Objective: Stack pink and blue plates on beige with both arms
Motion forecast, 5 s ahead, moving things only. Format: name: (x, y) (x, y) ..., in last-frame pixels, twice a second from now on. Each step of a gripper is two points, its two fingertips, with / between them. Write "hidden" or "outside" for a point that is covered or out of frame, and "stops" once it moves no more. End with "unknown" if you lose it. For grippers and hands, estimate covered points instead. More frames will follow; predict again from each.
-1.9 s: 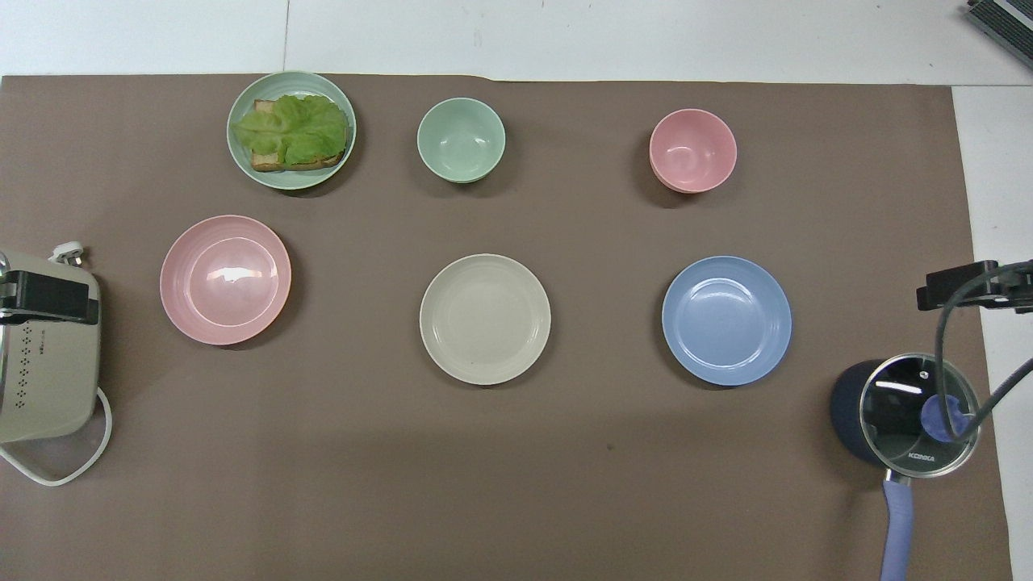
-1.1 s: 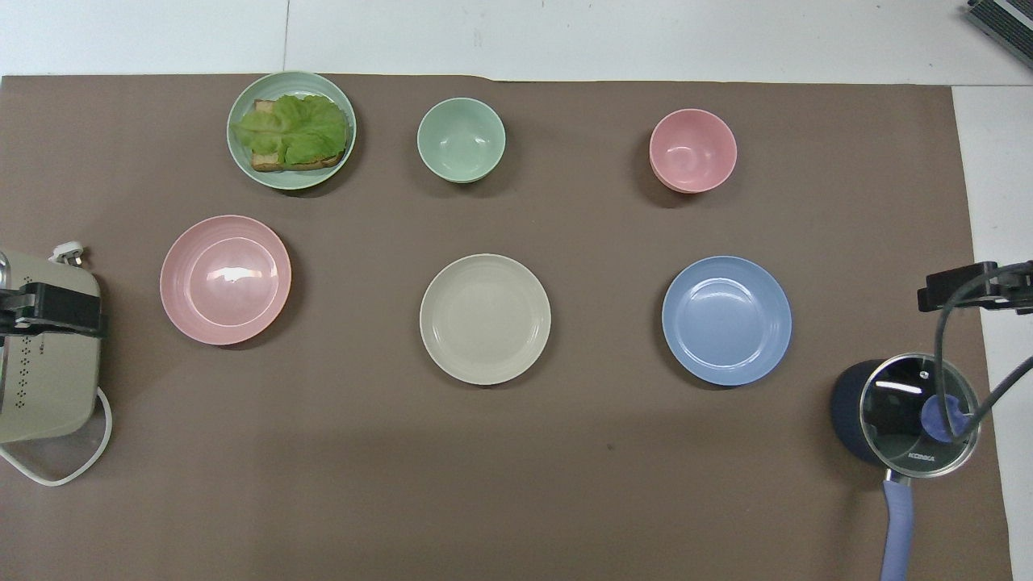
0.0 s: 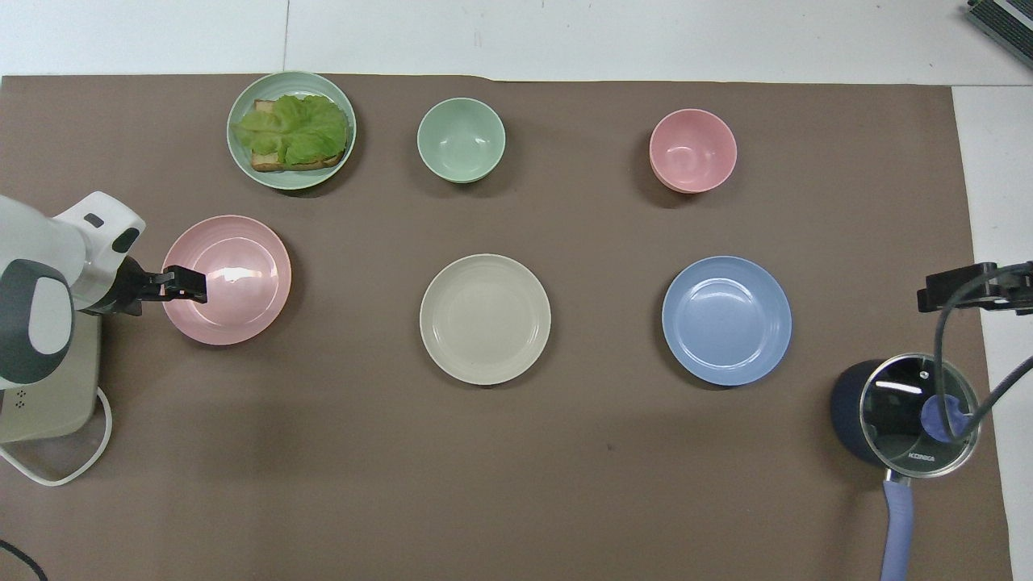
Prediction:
pink plate: (226, 279) (226, 279) (226, 279) (230, 285) (232, 281) (323, 277) (429, 288) (470, 308) (482, 316) stops
robot's left gripper: (199, 294)/(138, 306) (197, 281)/(140, 295) (194, 298)/(148, 311) (167, 300)/(163, 301) (158, 297)/(155, 298) (245, 292)/(242, 293) (366, 302)/(364, 303) (414, 327)/(411, 328) (415, 326)/(405, 330) (414, 313)/(363, 335) (275, 286)/(217, 304)
robot's right gripper: (1018, 303)/(926, 301) (1018, 304)/(926, 301) (1018, 305)/(927, 302) (1019, 306)/(927, 303) (1024, 307)/(932, 303) (1027, 311)/(936, 307) (1031, 316)/(939, 311) (1030, 316)/(939, 311) (1030, 316)/(938, 311) (1030, 316)/(939, 311) (984, 297)/(900, 294)

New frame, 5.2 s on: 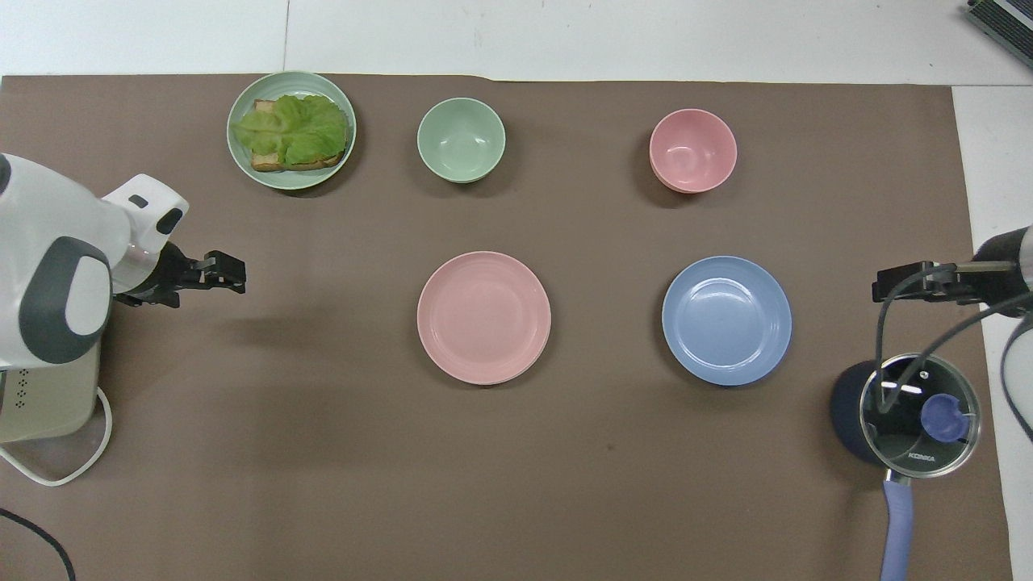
blue plate: (726, 320) (726, 320) (726, 320) (726, 320) (728, 320) (735, 305) (700, 292) (592, 289) (515, 299) (486, 309) (482, 313)
robot's left gripper: (233, 284)/(173, 297) (175, 274)/(103, 273) (152, 276)/(68, 271) (146, 276)/(62, 272) (144, 272)/(59, 267) (136, 263)/(48, 257) (128, 263)/(40, 258) (113, 262)/(25, 259) stops
robot's right gripper: (953, 293)/(874, 291) (851, 279)/(790, 281) (817, 307)/(764, 313) (800, 313)/(764, 318) (784, 312)/(778, 313) (798, 291)/(795, 291) (782, 281)/(779, 281) (668, 287)/(664, 286) (563, 309)/(559, 309) (545, 316)/(541, 315) (548, 320)/(544, 319)

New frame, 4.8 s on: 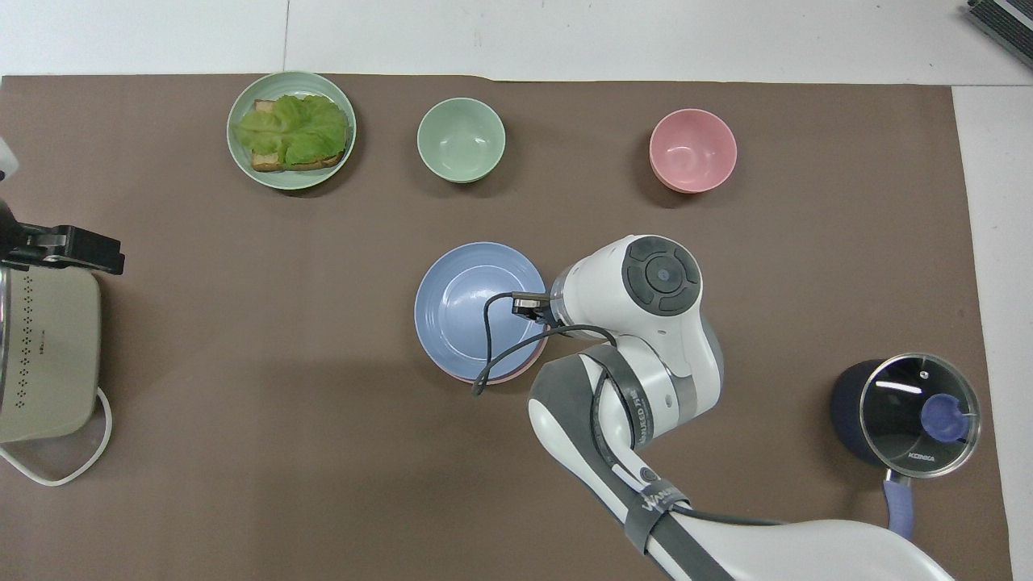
robot's right gripper: (544, 316)/(541, 316) (561, 322)/(537, 318) (626, 282)/(569, 270) (717, 258)/(650, 251) (800, 262)/(721, 250) (922, 278)/(831, 254) outside/(952, 263) outside/(965, 291) outside/(959, 293) outside/(948, 296) outside/(948, 300)

